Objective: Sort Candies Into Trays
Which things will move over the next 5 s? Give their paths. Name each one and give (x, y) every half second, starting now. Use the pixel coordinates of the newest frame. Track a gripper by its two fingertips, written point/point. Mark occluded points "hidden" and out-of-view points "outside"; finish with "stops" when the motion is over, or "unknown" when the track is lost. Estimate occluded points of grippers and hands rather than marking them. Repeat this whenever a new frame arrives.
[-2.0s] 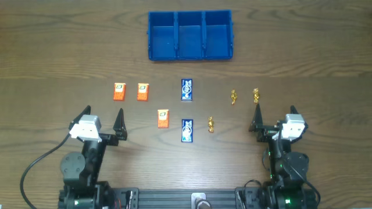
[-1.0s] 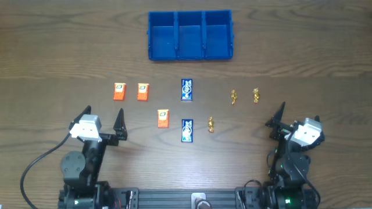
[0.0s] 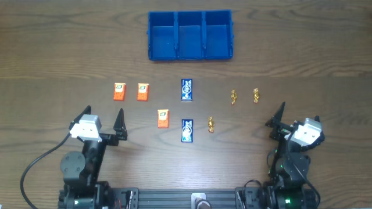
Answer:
orange Tic Tac box: (119, 92) (119, 92) (119, 92) (119, 92) (119, 92) (119, 92) (119, 92) hidden hidden hidden (164, 38)
robot's left gripper: (94, 103)/(125, 108) (94, 103)/(125, 108) (94, 103)/(125, 108) (90, 64)/(120, 66) (109, 74)/(133, 78) (112, 80)/(135, 85) (119, 83)/(127, 85) (117, 48)/(126, 48) (158, 5)/(168, 6) (162, 13)/(171, 14) (156, 14)/(176, 14)

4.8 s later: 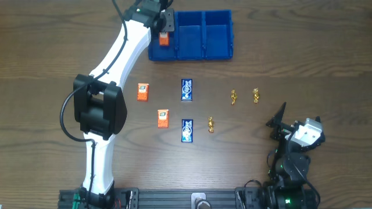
orange Tic Tac box: (143, 92) (143, 92) hidden hidden hidden hidden hidden hidden (166, 44) stops
robot's left gripper: (159, 15)/(174, 15) (138, 22)/(163, 23) (137, 88)/(158, 89) (136, 90)/(156, 90) (142, 89)/(152, 89) (144, 87)/(152, 87) (147, 28)/(157, 28) (157, 16)/(166, 16) (151, 15)/(173, 16) (153, 82)/(183, 85) (156, 113)/(182, 114)

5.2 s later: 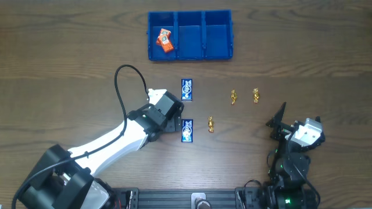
robot's left gripper: (156, 115)/(181, 116) (158, 114)/(178, 113) (159, 114)/(175, 114) (165, 113)/(173, 113) (162, 92)/(171, 92) (147, 3)/(158, 2) (158, 17)/(167, 17) (152, 16)/(173, 15) outside (56, 82)/(95, 81) (85, 99)/(117, 101)

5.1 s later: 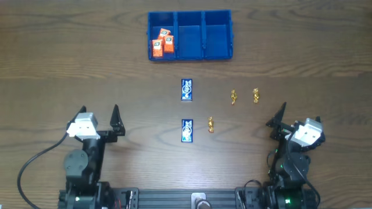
blue Eclipse mint tin: (187, 131) (187, 131) (187, 131) (187, 131) (187, 131) (187, 131) (187, 131) (188, 131) (188, 131) (187, 122) hidden
robot's right gripper: (286, 103)/(317, 116) (286, 103)/(317, 116) (286, 103)/(317, 116) (265, 97)/(297, 101) (208, 92)/(235, 85) (177, 134)/(202, 126) (176, 132)/(202, 127) (178, 130)/(202, 126) (183, 128)/(198, 126) (185, 127)/(193, 126) (183, 34)/(193, 34)

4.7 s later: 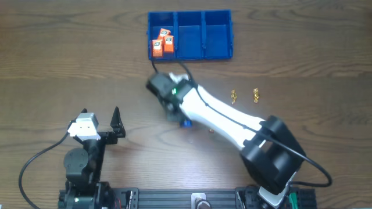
blue Eclipse mint tin: (185, 116) hidden hidden hidden hidden (184, 45) (184, 45) (184, 45) hidden hidden hidden
robot's right gripper: (182, 114)/(191, 113) (185, 9)/(196, 8) (187, 31)/(195, 30) (176, 36)/(201, 31) (172, 76)/(199, 71) (175, 93)/(198, 90) (185, 94)/(191, 94) (187, 79)/(194, 79) (190, 28)/(198, 27) (190, 35)/(197, 34) (182, 35)/(206, 34)

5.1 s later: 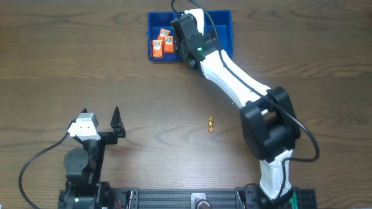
gold-wrapped candy: (211, 124) (211, 124) hidden hidden hidden hidden hidden (216, 49) stops
robot's right gripper: (185, 40)/(208, 38) (195, 98)/(218, 96) (201, 124)/(220, 123) (205, 124)/(214, 124) (209, 119)/(213, 119) (218, 26)/(223, 27) (208, 36)/(231, 35) (221, 89)/(243, 87) (223, 96)/(241, 97) (229, 95)/(241, 96) (233, 95)/(237, 95)

